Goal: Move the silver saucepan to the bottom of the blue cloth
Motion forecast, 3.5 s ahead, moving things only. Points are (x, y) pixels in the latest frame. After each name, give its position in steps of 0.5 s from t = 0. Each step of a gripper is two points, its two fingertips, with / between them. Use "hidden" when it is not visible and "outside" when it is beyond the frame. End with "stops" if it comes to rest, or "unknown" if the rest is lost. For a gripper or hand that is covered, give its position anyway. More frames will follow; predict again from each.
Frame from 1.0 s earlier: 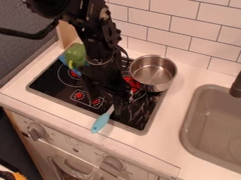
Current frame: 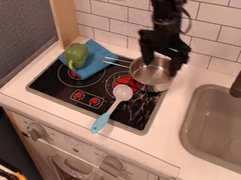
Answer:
silver saucepan: (151, 73) (151, 73) (151, 75) (144, 72) (96, 66) (49, 80) (51, 85) (52, 92)
black robot gripper: (148, 64)/(173, 76) (163, 77)/(181, 86) (168, 85)/(177, 90) (163, 80)/(169, 83) (117, 71)/(122, 74) (67, 87)/(72, 90) (68, 94)/(73, 97) (69, 99)/(76, 104)

